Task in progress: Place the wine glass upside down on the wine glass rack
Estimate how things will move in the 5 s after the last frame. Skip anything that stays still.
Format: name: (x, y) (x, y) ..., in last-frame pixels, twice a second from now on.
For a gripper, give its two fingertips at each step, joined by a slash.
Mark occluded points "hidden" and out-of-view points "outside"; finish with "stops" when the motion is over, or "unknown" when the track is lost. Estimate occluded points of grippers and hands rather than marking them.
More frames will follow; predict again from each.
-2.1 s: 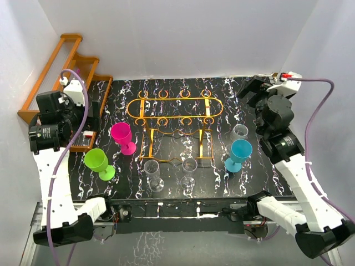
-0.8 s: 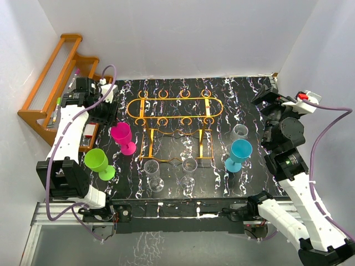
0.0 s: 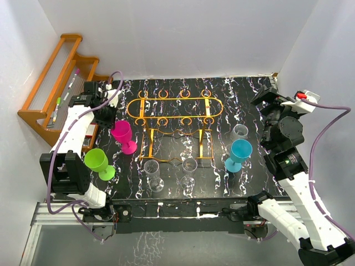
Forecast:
pink wine glass: (123, 136) (108, 90) (100, 10) (141, 23) (182, 36) (193, 42) (195, 44) (198, 46) (198, 47) (199, 49) (199, 50)
robot's left gripper: (114, 128)/(115, 128) (96, 83)/(97, 84) (89, 12)/(90, 13) (184, 41)/(185, 42) (178, 58)/(179, 57) (183, 66)/(184, 65) (185, 68)/(186, 68) (188, 69)/(189, 68) (189, 70)/(190, 69) (190, 72)/(191, 72) (190, 73)/(191, 73)
robot's right gripper: (264, 85)/(288, 97) (268, 82)/(292, 94) (247, 67)/(272, 68) (220, 66)/(239, 58) (222, 58)/(234, 41) (205, 38)/(211, 29) (211, 33)/(211, 23) (206, 29)/(206, 23) (208, 26)/(208, 21) (208, 25)/(208, 21) (207, 26)/(207, 24)

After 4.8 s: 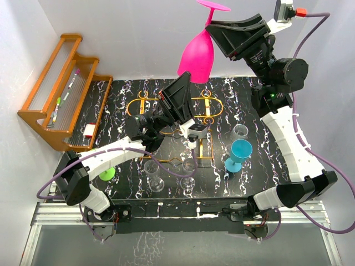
pink wine glass: (199, 50) (200, 51) (200, 51) (230, 29) (239, 63) (234, 83) (235, 81) (232, 78) (229, 88) (220, 91) (211, 94)
robot's left gripper: (190, 73)/(191, 73) (191, 73)/(192, 73) (191, 74)/(192, 73) (184, 77)/(195, 74) (154, 47)/(168, 50) (81, 5)/(110, 20) (24, 44)/(62, 52) (29, 70)/(63, 74) (30, 77)/(63, 80) (31, 79)/(64, 81) (40, 82)/(71, 84)
robot's right gripper: (208, 25)/(208, 22) (205, 27)/(206, 25) (207, 26)/(207, 25) (248, 1)/(249, 0) (250, 43)/(253, 43) (236, 70)/(238, 70) (235, 66)/(236, 65) (239, 61)/(241, 61) (231, 76)/(231, 75) (214, 78)/(214, 77) (213, 78)/(213, 77)

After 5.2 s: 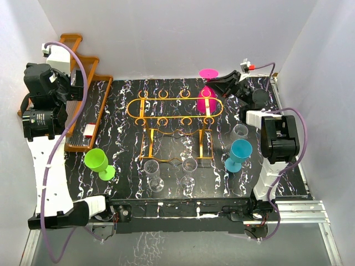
pink wine glass: (207, 95) (209, 93) (208, 93) (209, 98) (210, 100) (209, 101) (205, 102) (206, 105) (207, 105) (206, 107) (206, 109)
robot's left gripper: (43, 83)/(74, 85) (45, 84)/(76, 87) (47, 86)/(77, 88) (50, 87)/(79, 90) (52, 88)/(81, 91) (55, 92)/(84, 95) (57, 95)/(85, 98) (58, 97)/(86, 100) (60, 100)/(87, 103) (65, 107)/(90, 115) (77, 126)/(98, 135)
robot's right gripper: (208, 82)/(208, 81) (209, 82)/(210, 80) (207, 83)/(207, 82) (208, 88)/(209, 86) (209, 90)/(210, 88) (207, 91)/(208, 90) (204, 94)/(205, 92) (204, 98)/(205, 95) (211, 100)/(216, 89) (225, 90)/(240, 74) (241, 67)/(264, 67)

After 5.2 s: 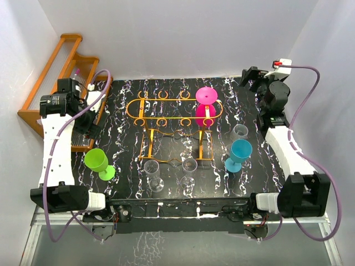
green wine glass: (99, 163) (99, 163) (99, 163) (100, 159) (111, 115) (122, 70) (160, 23) (171, 31) (182, 39) (192, 43) (203, 48)
robot's left gripper: (79, 130)/(98, 138) (85, 142)/(97, 148) (91, 144)/(97, 147) (93, 148)/(98, 151) (96, 152)/(96, 152) (76, 80)/(77, 80) (152, 25)/(153, 26) (162, 47)/(163, 47) (171, 58)/(172, 58) (196, 67)/(196, 67) (196, 68)/(197, 68)
robot's right gripper: (245, 69)/(266, 73) (246, 73)/(269, 77) (248, 76)/(271, 81) (248, 78)/(270, 83) (248, 78)/(270, 83) (253, 66)/(277, 70) (231, 60)/(251, 53) (231, 48)/(234, 40) (234, 37)/(232, 30) (228, 37)/(225, 31) (225, 35)/(223, 30)

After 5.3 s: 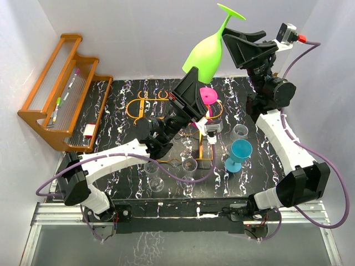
green wine glass: (209, 50) (209, 50) (210, 52) (210, 51) (245, 60) (261, 92) (232, 145) (221, 145) (215, 142) (213, 143) (211, 141)
robot's left gripper: (198, 68)/(198, 68) (198, 68)/(198, 68) (200, 69)/(200, 69) (199, 69)/(200, 69) (191, 69)/(200, 67) (137, 50)/(153, 50) (76, 24)/(104, 36) (56, 55)/(88, 66) (62, 73)/(92, 82) (62, 75)/(91, 83) (65, 76)/(93, 84)
robot's right gripper: (226, 34)/(223, 28) (230, 31)/(226, 24) (224, 31)/(220, 25) (223, 27)/(222, 26) (248, 12)/(249, 10) (252, 72)/(254, 71) (228, 131)/(229, 129) (217, 133)/(218, 131) (211, 129)/(212, 127) (209, 130)/(210, 128) (207, 129)/(207, 127)

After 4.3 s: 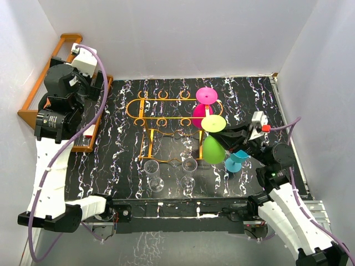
green wine glass: (214, 143) (211, 142) (210, 141) (203, 135) stops
robot's left gripper: (60, 74)/(90, 82) (64, 76)/(93, 84) (65, 77)/(94, 85) (65, 77)/(93, 85) (68, 81)/(95, 89) (84, 92)/(108, 100) (78, 98)/(102, 102) (78, 103)/(101, 106) stops
robot's right gripper: (210, 130)/(211, 128) (207, 129)/(208, 127) (206, 128)/(207, 126) (207, 127)/(210, 123) (212, 140)/(221, 126) (211, 173)/(213, 150) (193, 172)/(190, 155) (194, 172)/(193, 161) (190, 176)/(188, 164) (188, 179)/(186, 168) (190, 180)/(188, 171)

